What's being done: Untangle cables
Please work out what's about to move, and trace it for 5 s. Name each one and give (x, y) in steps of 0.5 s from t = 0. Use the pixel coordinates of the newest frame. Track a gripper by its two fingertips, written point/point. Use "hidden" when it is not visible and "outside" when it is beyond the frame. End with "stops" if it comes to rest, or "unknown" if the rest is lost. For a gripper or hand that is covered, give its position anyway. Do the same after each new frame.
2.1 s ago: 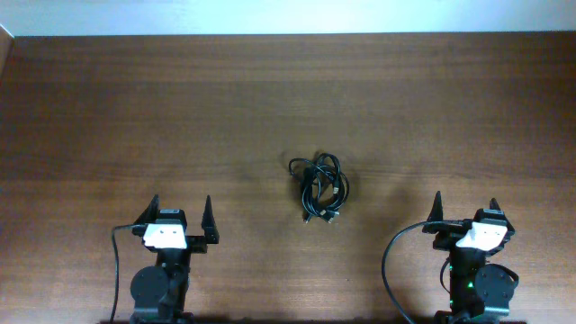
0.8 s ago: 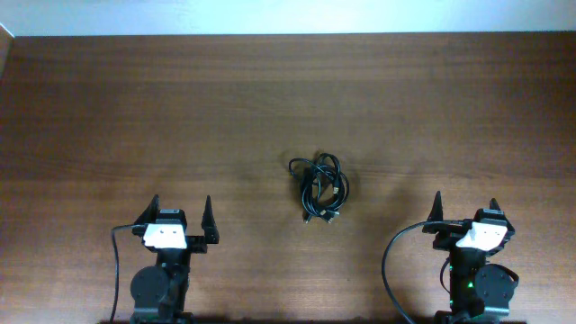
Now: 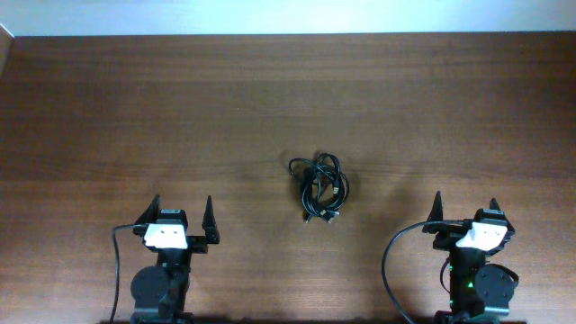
thick black cable: (322, 187) (322, 187) (322, 187) (322, 187) (322, 187) (322, 187) (322, 187) (322, 187) (322, 187) (320, 188) (282, 150)
thin black cable: (320, 186) (320, 186) (320, 186) (320, 186) (320, 186) (320, 186) (320, 186) (320, 186) (320, 186) (317, 187) (281, 151)
black USB cable: (324, 189) (324, 189) (324, 189) (324, 189) (324, 189) (324, 189) (324, 189) (324, 189) (324, 189) (322, 190) (285, 152)
robot's left gripper: (160, 195)/(209, 196) (160, 195)/(209, 196) (162, 181)/(215, 191) (134, 142)/(198, 154) (127, 157)/(194, 172) (183, 155)/(233, 172) (192, 166)/(239, 181) (192, 170)/(238, 178) (196, 173)/(234, 159) (199, 167)/(236, 152) (197, 164)/(238, 159)
robot's right gripper: (439, 194)/(490, 201) (442, 191)/(494, 198) (431, 187)/(490, 180) (470, 149)/(539, 144) (475, 179)/(549, 158) (436, 184)/(493, 168) (394, 181)/(431, 173) (342, 155)/(375, 148) (318, 156)/(345, 144) (300, 169)/(300, 169) (262, 101)/(262, 101)

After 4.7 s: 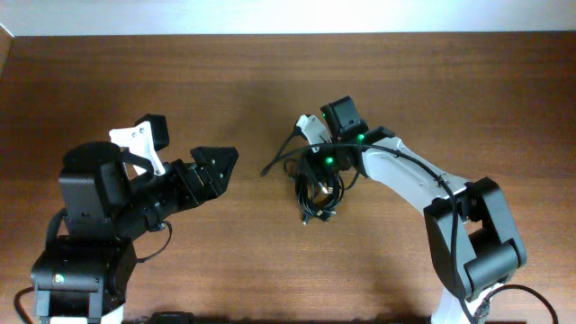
thick black cable: (318, 188) (259, 124) (238, 121) (229, 131) (238, 138) (236, 126) (232, 132) (227, 137) (226, 140) (230, 138) (237, 133)
thin black cable: (316, 188) (258, 127) (238, 124) (229, 137) (238, 143) (237, 132) (232, 138) (228, 143) (226, 146) (230, 143) (238, 137)
black USB cable: (320, 190) (261, 127) (239, 124) (232, 136) (240, 142) (239, 131) (236, 136) (232, 142) (231, 145) (235, 142) (242, 135)
robot's left gripper: (199, 167)/(236, 152) (196, 167)/(239, 167) (190, 160)/(238, 182) (187, 161)/(235, 181) (180, 139)/(222, 154) (178, 134)/(222, 155) (192, 126)/(237, 154) (223, 145)/(226, 147) (218, 155)/(222, 158) (209, 143)/(213, 146) (215, 139)/(218, 142)
robot's right gripper: (298, 166)/(298, 166) (252, 71)/(252, 71) (235, 81)/(235, 81) (239, 93)/(239, 93) (236, 98)/(236, 98) (237, 85)/(237, 85) (219, 86)/(219, 86) (243, 82)/(247, 78) (275, 115)/(283, 111) (258, 138)/(262, 132) (280, 95)/(280, 95)

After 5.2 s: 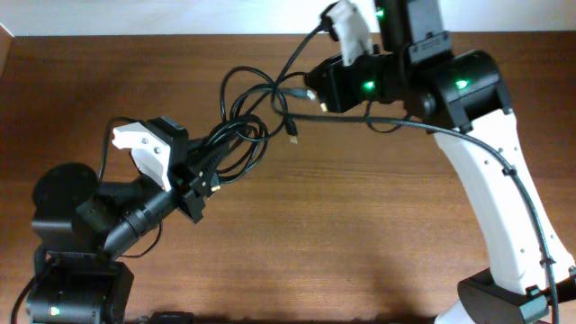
thick black cable: (239, 131) (238, 135) (196, 112) (216, 114) (236, 115) (253, 126) (244, 121) (249, 120) (262, 113) (271, 106) (278, 100)
thin black cable: (241, 135) (237, 142) (202, 121) (226, 118) (250, 116) (258, 133) (246, 130) (251, 131) (264, 125) (270, 117) (274, 109)
black USB cable: (245, 132) (239, 140) (203, 119) (226, 117) (248, 116) (260, 132) (250, 129) (255, 128) (269, 122) (274, 114) (278, 106)
robot's left gripper: (219, 140)/(222, 142) (217, 144)/(220, 147) (181, 115)/(183, 114) (234, 113)/(236, 112) (223, 113)/(224, 112) (237, 132)/(239, 135) (224, 125)/(227, 128) (229, 121)/(231, 123) (249, 116)/(250, 117) (249, 111)/(264, 126) (249, 117)/(268, 142)
robot's right gripper: (314, 76)/(314, 76) (305, 86)/(334, 70) (278, 112)/(291, 77) (281, 108)/(281, 108) (363, 58)/(363, 58) (341, 89)/(349, 77) (290, 127)/(292, 112) (280, 125)/(285, 97) (278, 111)/(280, 100) (279, 103)/(279, 103) (301, 85)/(301, 85)

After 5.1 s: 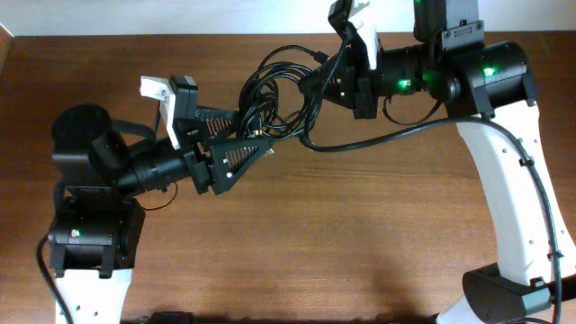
thick black cable: (279, 99) (285, 106) (293, 104) (279, 110) (264, 115) (257, 120) (252, 124) (249, 127) (251, 121) (251, 120) (264, 132)
thin black cable: (275, 108) (278, 120) (280, 131) (272, 134) (264, 137) (260, 146) (258, 158) (256, 167) (257, 167) (259, 171) (272, 185)
black USB cable: (278, 104) (286, 114) (293, 119) (280, 126) (268, 132) (263, 140) (262, 148) (260, 154) (262, 150) (265, 152) (274, 164)
robot's left gripper: (249, 117)/(268, 142) (257, 129)/(257, 130) (259, 131)/(259, 131) (231, 126)/(231, 126) (226, 125)/(226, 125) (230, 133)/(231, 134) (221, 106)/(221, 107) (232, 135)/(233, 138) (234, 112)/(234, 113) (239, 121)/(239, 123) (239, 124)/(239, 127)
robot's right gripper: (301, 85)/(301, 85) (307, 79)/(307, 79) (386, 52)/(387, 52) (475, 49)/(475, 49) (478, 47)/(491, 49) (302, 133)/(312, 114) (298, 165)/(310, 145) (292, 128)/(305, 105) (283, 131)/(281, 106) (275, 98)/(275, 89) (280, 82)/(281, 60)

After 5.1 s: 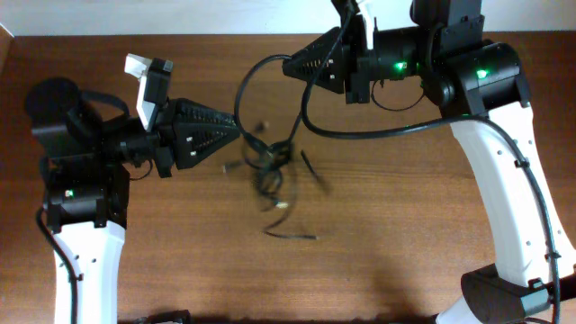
thick black cable: (269, 137) (277, 123) (285, 110) (286, 100) (267, 125) (260, 199) (247, 188) (249, 149) (246, 129) (244, 110) (250, 95)
thin black cable: (276, 190) (287, 188) (298, 186) (301, 185) (280, 186) (283, 189) (258, 194) (261, 168) (262, 145) (265, 123) (275, 101)
black USB cable: (277, 168) (292, 168) (306, 167) (315, 168) (305, 176) (310, 176) (291, 171) (289, 143) (282, 119) (278, 99) (291, 96)
robot's left gripper: (239, 122)/(239, 130) (239, 112)/(240, 144) (236, 106)/(244, 151) (232, 101)/(251, 145) (274, 134)/(274, 135) (275, 138)/(275, 139) (230, 136)/(231, 137) (224, 92)/(224, 92) (212, 62)/(212, 62) (205, 53)/(205, 53) (236, 52)/(236, 52)
robot's right gripper: (286, 66)/(286, 66) (294, 14)/(294, 14) (298, 3)/(298, 3) (288, 20)/(288, 20) (269, 27)/(269, 27) (275, 54)/(258, 37) (322, 37)/(307, 1) (304, 47)/(292, 23) (274, 66)/(266, 46) (253, 74)/(249, 66) (258, 64)/(258, 63)

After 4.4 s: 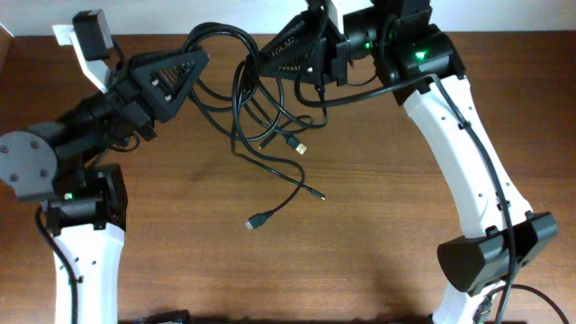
thick black cable: (243, 112) (249, 98) (255, 83) (232, 90) (245, 115) (254, 131) (255, 124) (291, 148) (288, 133) (254, 125) (220, 116)
thin black cable: (263, 128) (273, 105) (283, 83) (255, 76) (269, 131) (279, 172) (278, 163) (304, 182) (294, 170) (246, 163) (199, 156)
black USB cable: (275, 100) (289, 96) (302, 93) (274, 80) (276, 118) (276, 145) (281, 136) (319, 146) (354, 104) (430, 116) (506, 128)
robot's left gripper: (205, 53)/(205, 53) (236, 52)/(236, 52) (240, 54)/(240, 54) (191, 70)/(191, 70) (233, 109)/(233, 109) (231, 103)/(231, 103) (238, 98)/(238, 98) (270, 117)/(270, 117) (272, 125)/(272, 125) (250, 112)/(250, 112) (136, 73)/(136, 73)
robot's right gripper: (259, 70)/(255, 62) (247, 73)/(247, 72) (328, 24)/(328, 23) outside (310, 46)/(306, 33) (278, 68)/(272, 54) (330, 93)/(330, 72) (309, 95)/(309, 94) (456, 16)/(456, 16) outside outside

